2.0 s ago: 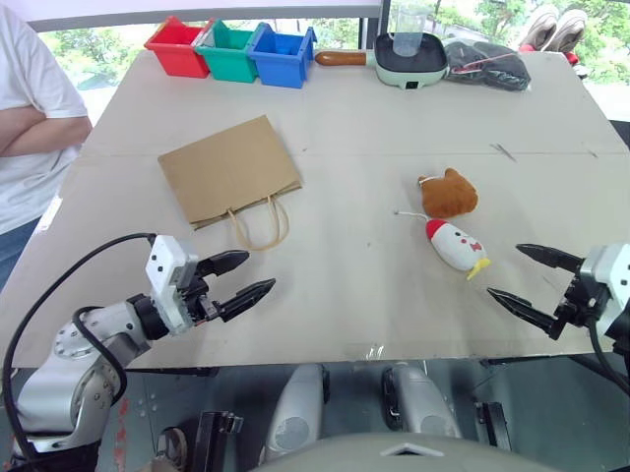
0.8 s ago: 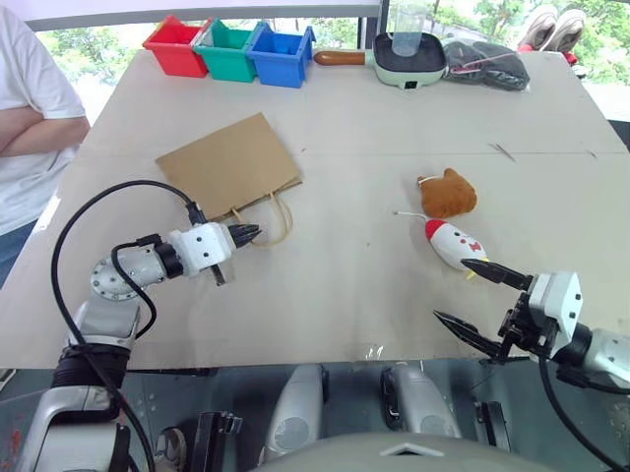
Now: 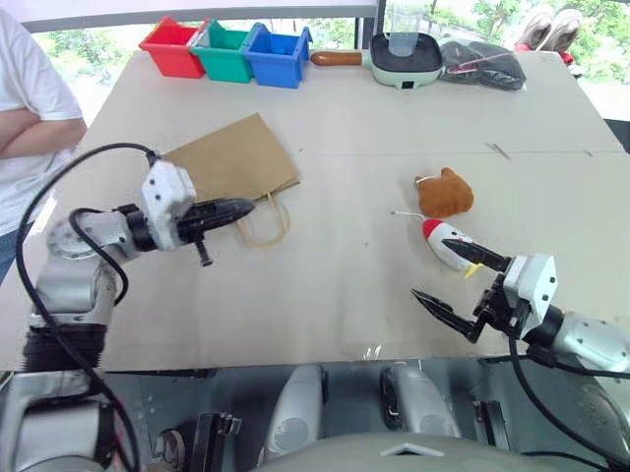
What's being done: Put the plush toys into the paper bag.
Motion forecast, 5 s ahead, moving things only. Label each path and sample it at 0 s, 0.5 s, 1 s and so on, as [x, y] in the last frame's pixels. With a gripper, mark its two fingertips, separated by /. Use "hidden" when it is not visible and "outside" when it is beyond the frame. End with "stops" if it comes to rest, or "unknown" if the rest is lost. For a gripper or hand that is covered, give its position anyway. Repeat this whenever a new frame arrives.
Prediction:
brown paper bag: [229, 171] [229, 171] [226, 172] [259, 194] [293, 218] [288, 194] [290, 184] [296, 182] [303, 185] [307, 190] [306, 197]
white plush toy with red cap: [455, 245] [455, 245] [455, 245] [455, 245] [455, 245] [455, 245] hidden [428, 232] [383, 212] [343, 204] [345, 213]
left gripper: [253, 203]/[255, 206] [237, 198]/[244, 245] [261, 221]/[261, 227] [298, 181]/[301, 185] [331, 138]/[335, 141] [262, 91]/[266, 93] [273, 105]/[277, 108] [291, 113]/[295, 116] [306, 115]/[310, 118] [320, 125]/[324, 128] [318, 136]/[321, 139]
right gripper: [442, 241]/[411, 289] [437, 244]/[406, 291] [441, 245]/[408, 293] [378, 233]/[354, 264] [300, 224]/[289, 236] [311, 201]/[288, 221] [357, 186]/[328, 221] [391, 200]/[369, 231] [373, 200]/[364, 218] [342, 201]/[339, 214] [341, 209]/[338, 222]

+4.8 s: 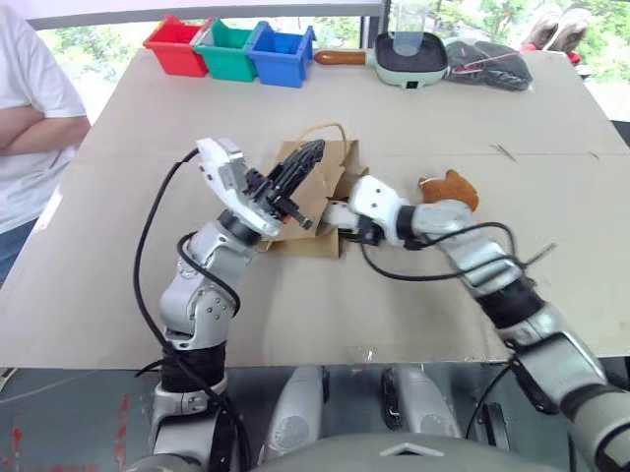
brown paper bag: [307, 199] [305, 196] [302, 193] [302, 197] [302, 203] [300, 205] [301, 202] [305, 202] [302, 211] [293, 221] [292, 225]
white plush toy with red cap: [335, 214] [360, 210] [385, 206] hidden hidden [306, 223] [310, 219] [316, 216] hidden hidden hidden
brown plush toy: [446, 194] [446, 194] [446, 194] [446, 194] [446, 194] [444, 194] [438, 193] [381, 189] [332, 201] hidden [316, 208]
left gripper: [322, 140]/[325, 143] [313, 132]/[316, 135] [303, 124]/[307, 127] [312, 128]/[315, 131] [313, 133]/[317, 136] [302, 130]/[306, 133] [304, 124]/[308, 127] [319, 123]/[323, 126] [330, 126]/[334, 129] [337, 137]/[341, 140] [327, 138]/[331, 141]
right gripper: [331, 212]/[328, 226] [356, 204]/[352, 216] [382, 196]/[377, 206] [335, 199]/[328, 214] [313, 205]/[302, 230] [402, 186]/[381, 214] [443, 180]/[428, 196] [388, 180]/[379, 193] [330, 190]/[324, 204] [309, 204]/[305, 225] [359, 207]/[345, 236]

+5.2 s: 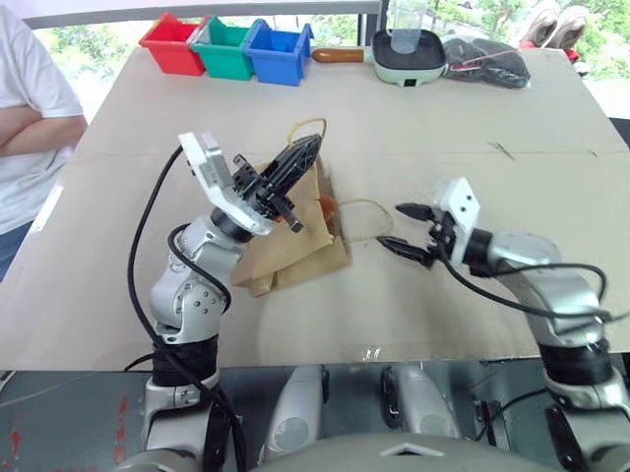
brown paper bag: [293, 226] [313, 218] [307, 214] [309, 224] [307, 223] [312, 209] [329, 188] [346, 185] [350, 181] [354, 177] [359, 177]
white plush toy with red cap: hidden [328, 218] [324, 219] [321, 230] [319, 230] [327, 213] [345, 190] [356, 193] [350, 190] [345, 187] [347, 184]
brown plush toy: [316, 208] [316, 189] [312, 188] [318, 197] [316, 198] [318, 182] [338, 162] [367, 166] [368, 164] [369, 163] hidden
left gripper: [318, 135]/[322, 138] [316, 119]/[320, 122] [309, 136]/[313, 139] [301, 137]/[305, 140] [294, 140]/[298, 143] [276, 117]/[280, 120] [276, 101]/[279, 104] [314, 141]/[322, 148] [315, 167]/[337, 183] [317, 193]/[352, 218] [302, 195]/[331, 220]
right gripper: [395, 206]/[375, 238] [373, 224]/[369, 229] [371, 195]/[367, 198] [372, 179]/[367, 181] [389, 204]/[384, 206] [372, 139]/[368, 142] [381, 81]/[372, 84] [385, 127]/[372, 132] [365, 167]/[356, 173] [345, 207]/[341, 214] [391, 210]/[378, 229]

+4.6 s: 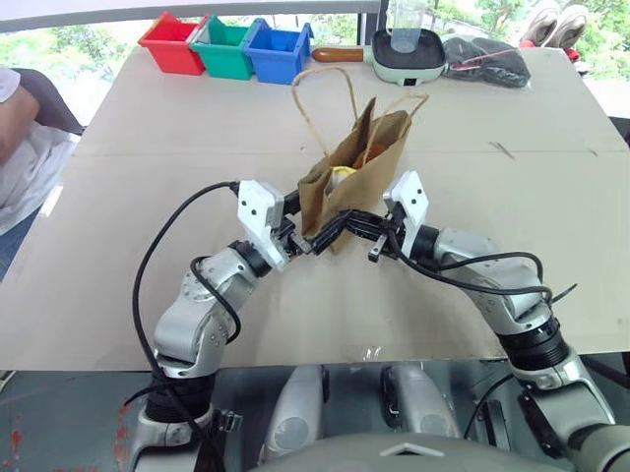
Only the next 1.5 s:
brown paper bag: [353, 175] [360, 178] [367, 181] [377, 182]
white plush toy with red cap: [344, 184] [347, 184] [351, 184] [359, 183]
left gripper: [314, 188]/[349, 213] [299, 197]/[327, 221] [283, 206]/[304, 230] [265, 230]/[283, 253]
right gripper: [343, 209]/[338, 216] [403, 210]/[388, 232] [464, 211]/[437, 247] [534, 212]/[496, 259]

